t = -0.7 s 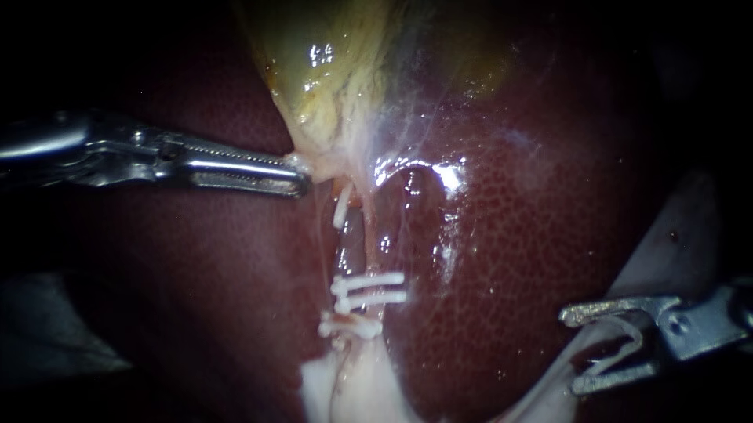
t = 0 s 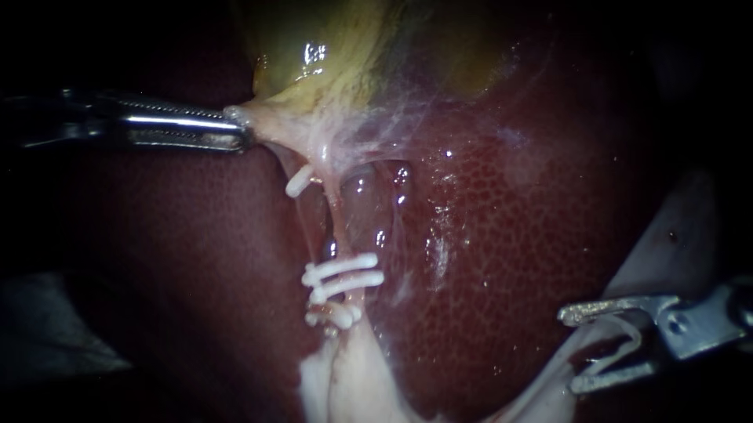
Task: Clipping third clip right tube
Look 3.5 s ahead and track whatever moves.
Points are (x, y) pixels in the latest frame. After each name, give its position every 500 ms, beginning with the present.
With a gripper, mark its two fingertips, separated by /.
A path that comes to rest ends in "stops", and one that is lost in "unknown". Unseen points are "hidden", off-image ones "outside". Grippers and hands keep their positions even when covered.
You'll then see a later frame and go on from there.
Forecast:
white surgical clip: (612, 344) (528, 294) (451, 251) (387, 228) (349, 227) (338, 230) stops
right gripper: (561, 315)/(574, 387) (482, 265)/(487, 335) (410, 225)/(408, 289) (352, 204)/(344, 258) (312, 205)/(304, 254) (294, 212)/(292, 256) (286, 219)/(287, 250) (285, 226)/(286, 240)

